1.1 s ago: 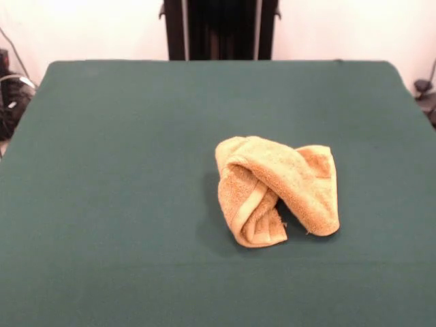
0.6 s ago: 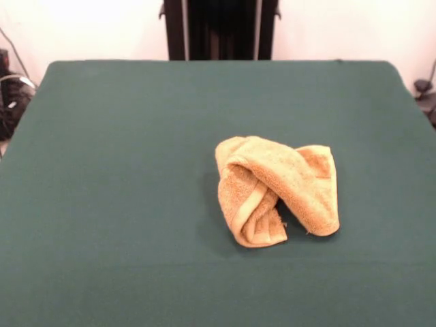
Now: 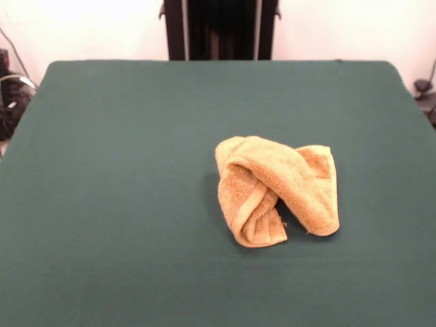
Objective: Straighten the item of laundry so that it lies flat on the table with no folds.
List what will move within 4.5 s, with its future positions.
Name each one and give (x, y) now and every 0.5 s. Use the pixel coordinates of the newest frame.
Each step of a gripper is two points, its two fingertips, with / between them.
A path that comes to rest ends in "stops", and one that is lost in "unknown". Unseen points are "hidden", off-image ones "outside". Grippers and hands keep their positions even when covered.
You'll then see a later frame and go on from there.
gripper: outside (364, 89)/(322, 86) (230, 136)/(193, 130) (229, 167)/(190, 161) (332, 189)/(283, 185) (344, 226)/(292, 222) (265, 248)/(221, 241) (306, 200)/(264, 195) (358, 168)/(311, 166) (276, 167)/(232, 163)

